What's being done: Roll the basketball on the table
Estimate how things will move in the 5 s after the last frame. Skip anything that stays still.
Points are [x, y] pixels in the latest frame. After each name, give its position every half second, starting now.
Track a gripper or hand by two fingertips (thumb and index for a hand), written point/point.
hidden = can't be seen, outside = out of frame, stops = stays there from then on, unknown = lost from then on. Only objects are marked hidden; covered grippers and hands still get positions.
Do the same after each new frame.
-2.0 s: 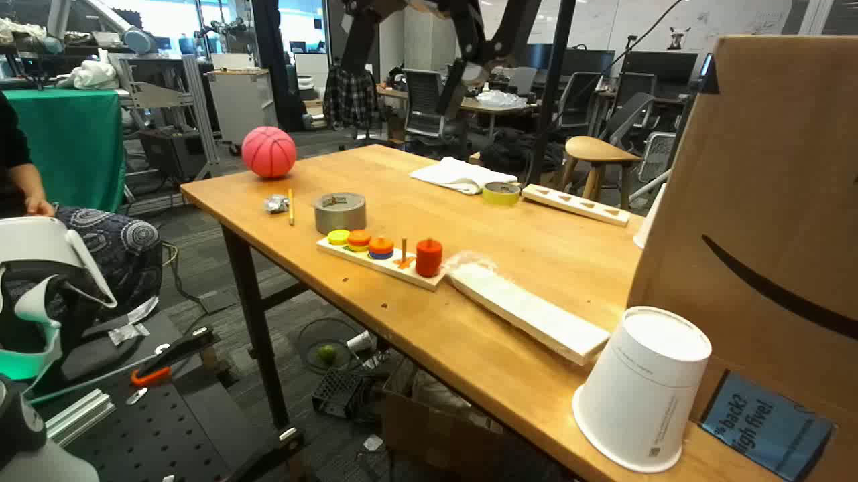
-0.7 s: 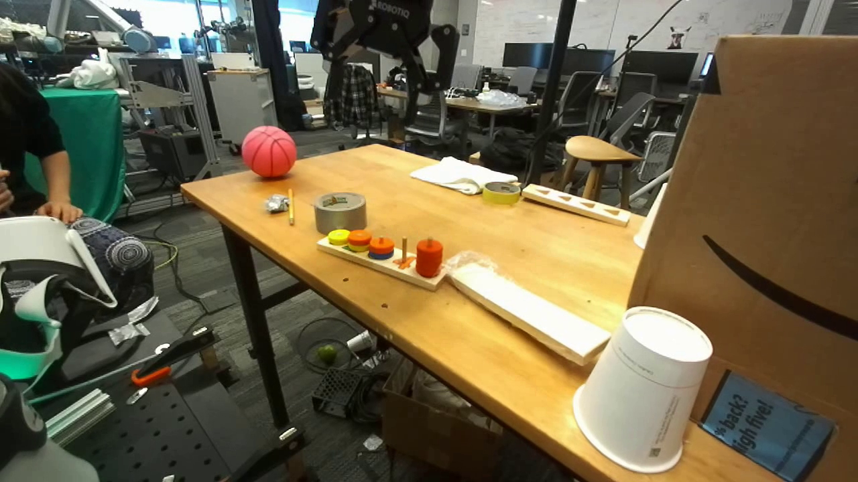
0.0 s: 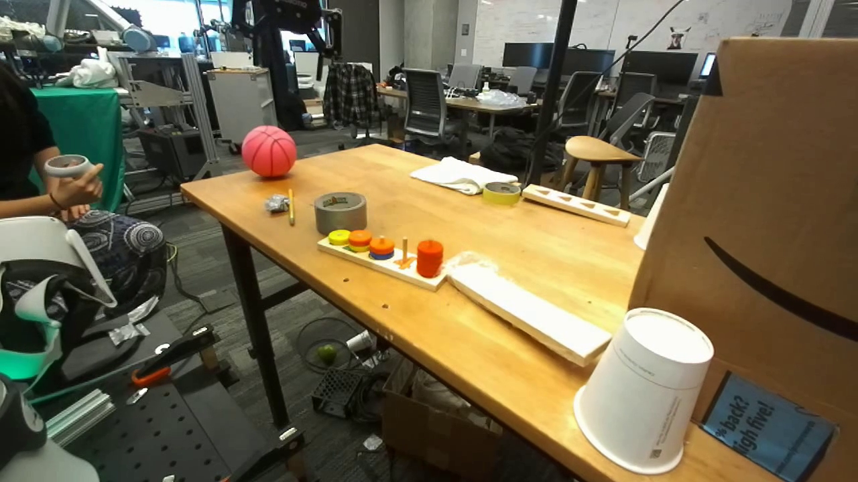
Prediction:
pink basketball: [269, 151] [269, 151] [269, 151] [269, 151] [269, 151] [269, 151] [269, 151] [270, 151] [285, 152] [332, 158] [378, 172]
human hand on the right: [101, 166]/[102, 187] [141, 157]/[141, 176] [166, 163]/[166, 182] [178, 180]/[180, 194] [186, 198]/[188, 207] [190, 205]/[184, 216] [195, 216]/[186, 227] [199, 228]/[189, 239] [189, 241]/[178, 254] [145, 193]/[136, 213] [127, 188]/[120, 207]
human hand on the left: [56, 213]/[72, 220] outside outside outside outside [80, 197]/[94, 199] outside outside [77, 194]/[95, 196] [64, 196]/[91, 198] [52, 197]/[76, 199]
gripper: [318, 78]/[260, 65] [266, 65]/[212, 58] [206, 64]/[157, 60] [213, 74]/[173, 71] [242, 94]/[206, 88] [245, 108]/[210, 98] [246, 120]/[211, 106] [253, 124]/[219, 109] [281, 128]/[249, 111] [390, 131]/[357, 119] [440, 61]/[402, 55]

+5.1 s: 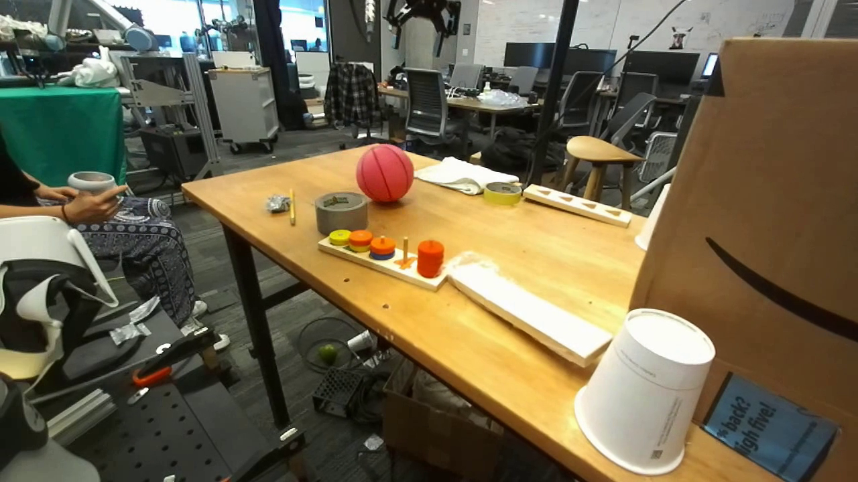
pink basketball: [385, 174] [432, 197] [430, 218] [409, 212] [398, 209] [396, 209] [393, 209] [412, 212] [437, 216] [459, 221] [462, 223]
human hand on the right: [125, 187]/[118, 206] [113, 212]/[100, 226] [102, 237]/[86, 246] [94, 243]/[79, 251] outside outside outside outside outside [61, 215]/[46, 223] [62, 211]/[49, 221]
human hand on the left: [51, 197]/[74, 199] [62, 197]/[91, 198] [64, 199]/[90, 202] stops
gripper: [433, 55]/[395, 48] [398, 65]/[360, 56] [416, 112]/[376, 102] [414, 148]/[372, 135] [401, 165]/[361, 149] [376, 170]/[342, 152] [348, 191]/[320, 172] [349, 188]/[325, 173] [416, 200]/[396, 181] [484, 156]/[463, 141] [460, 131]/[430, 120]

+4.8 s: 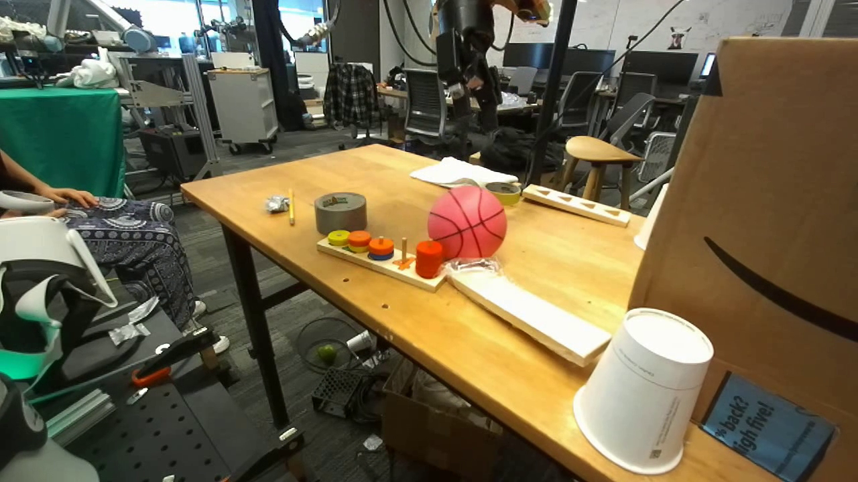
pink basketball: [466, 225] [456, 221] [451, 221] [448, 221] [448, 221] [448, 221] [448, 221] [448, 221] [472, 223] [508, 226] [572, 246]
gripper: [490, 131]/[463, 118] [413, 136]/[382, 127] [390, 146]/[364, 143] [413, 169]/[391, 176] [389, 178]/[360, 189] [349, 183]/[320, 197] [360, 178]/[336, 196] [374, 189]/[354, 208] [407, 199]/[390, 216] [516, 180]/[494, 201] [559, 136]/[529, 160]

